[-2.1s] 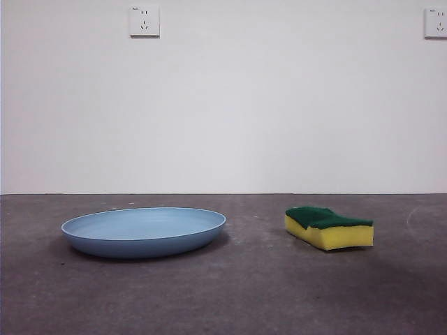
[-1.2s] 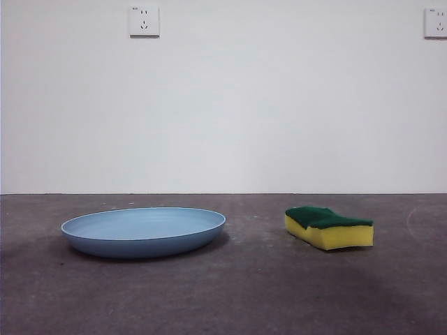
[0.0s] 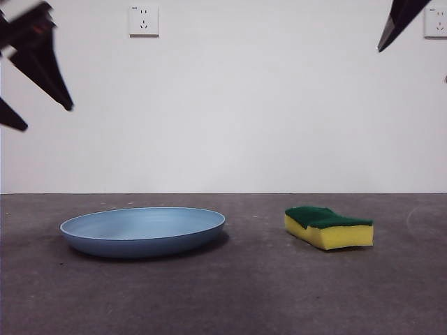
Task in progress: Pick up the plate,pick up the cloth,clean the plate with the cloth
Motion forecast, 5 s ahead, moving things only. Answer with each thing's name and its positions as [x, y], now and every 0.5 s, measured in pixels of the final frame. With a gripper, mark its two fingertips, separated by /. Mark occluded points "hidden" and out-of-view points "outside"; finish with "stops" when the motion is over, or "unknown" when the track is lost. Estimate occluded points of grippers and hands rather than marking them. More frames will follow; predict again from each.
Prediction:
blue plate: [143, 232] [143, 232] [143, 232] [145, 224] [142, 168] [130, 106] [126, 106] [149, 104] [186, 102] [213, 88] [194, 114]
yellow and green sponge: [328, 228] [328, 228] [328, 228] [328, 228] [328, 228] [328, 228] [331, 228] [295, 167] [236, 72] [171, 71] [255, 120]
left gripper: [26, 129]/[71, 109] [58, 200]/[105, 186] [68, 228]/[117, 218] [81, 219]/[102, 216] [84, 151]/[90, 150] [72, 91]/[78, 90] [68, 90]/[74, 89] [90, 90]/[95, 89] [124, 91]/[129, 89] [148, 76]/[154, 74] [129, 93]/[135, 92]
right gripper: [379, 51]/[445, 80] [381, 56]/[446, 85] [383, 59]/[446, 87] [373, 53]/[437, 85] [334, 87]/[394, 113] [301, 193]/[358, 195] [315, 236]/[345, 228] [287, 173]/[299, 167] [230, 72]/[240, 69] [162, 74]/[174, 70] [249, 133]/[260, 125]

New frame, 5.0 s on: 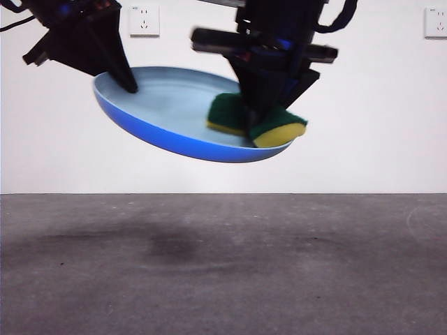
blue plate: [194, 114] [203, 104] [215, 87] [199, 101] [160, 184] [149, 226] [142, 235] stops
yellow and green sponge: [255, 121] [246, 110] [236, 111] [248, 90] [239, 13] [297, 51] [320, 107] [315, 224] [325, 228] stops
left gripper: [129, 93]/[135, 91] [136, 87]/[141, 85] [149, 70]/[155, 68] [130, 91]/[135, 90] [107, 151]/[112, 150] [88, 185]/[111, 184] [66, 162]/[118, 159] [40, 73]/[98, 59] [40, 72]/[97, 58] [53, 68]/[85, 61] [46, 57]/[58, 54]
right gripper: [249, 134]/[261, 126] [241, 120]/[252, 113] [232, 119]/[243, 112] [243, 99]/[254, 93] [230, 11]/[241, 8] [291, 52]/[301, 47] [314, 113]/[325, 106] [312, 229]/[323, 223] [285, 237]/[347, 228] [299, 164]/[337, 160] [337, 115]/[351, 115]

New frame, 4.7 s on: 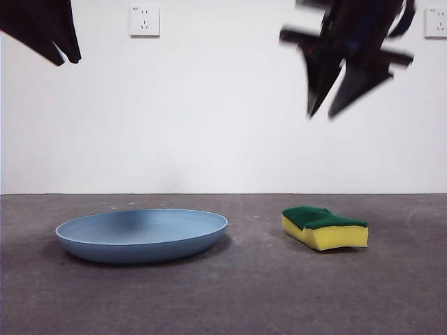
left gripper: [61, 65]/[77, 63] [37, 51]/[46, 49] [18, 43]/[23, 40] [22, 53]/[27, 50] outside outside outside outside outside outside outside
right gripper: [310, 117]/[330, 117] [354, 113]/[365, 114] [388, 110]/[392, 112] [387, 111]/[390, 115] [387, 111]/[390, 115] [388, 111]/[390, 115] [389, 110]/[392, 114] [395, 105]/[399, 110] outside outside outside

